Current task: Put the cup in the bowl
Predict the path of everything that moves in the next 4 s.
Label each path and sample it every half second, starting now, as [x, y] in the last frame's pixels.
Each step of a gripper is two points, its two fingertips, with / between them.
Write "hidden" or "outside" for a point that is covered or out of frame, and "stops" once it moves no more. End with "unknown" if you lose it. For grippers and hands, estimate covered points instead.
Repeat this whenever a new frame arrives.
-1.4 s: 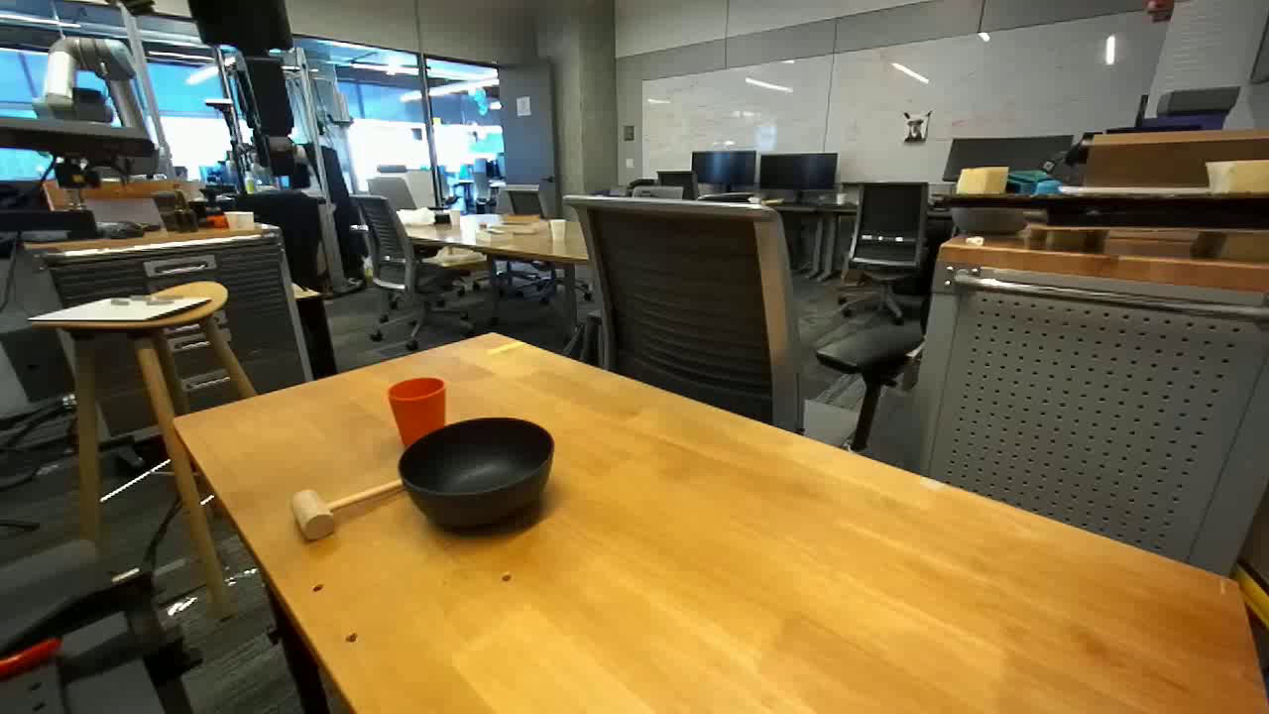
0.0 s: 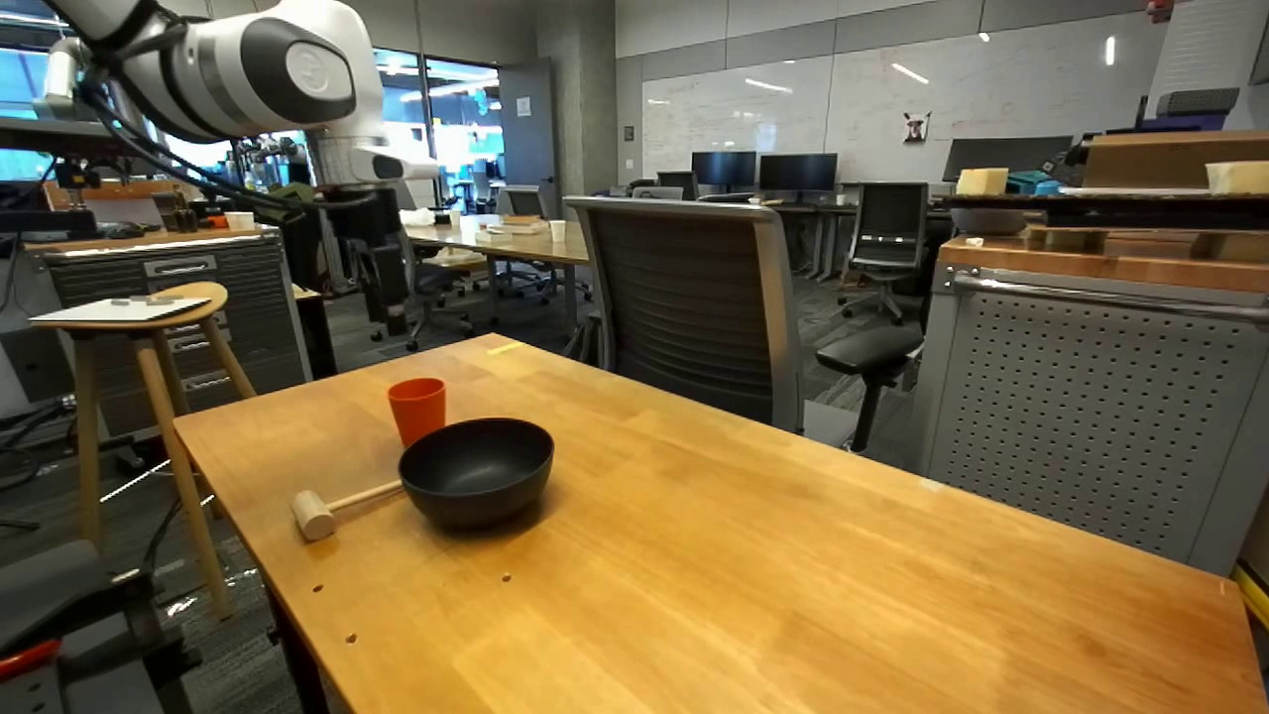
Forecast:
orange plastic cup: [418, 413] [418, 413] [417, 413] [418, 410] [444, 385] [471, 360] [469, 381] [459, 414] [450, 446]
gripper: [400, 334]/[381, 322] [420, 381]/[398, 369] [424, 417]/[410, 409] [423, 411]/[421, 411] [445, 320]/[445, 320] [484, 329]/[484, 329] [455, 418]/[457, 416] [446, 423]/[450, 411] [410, 378]/[410, 348]

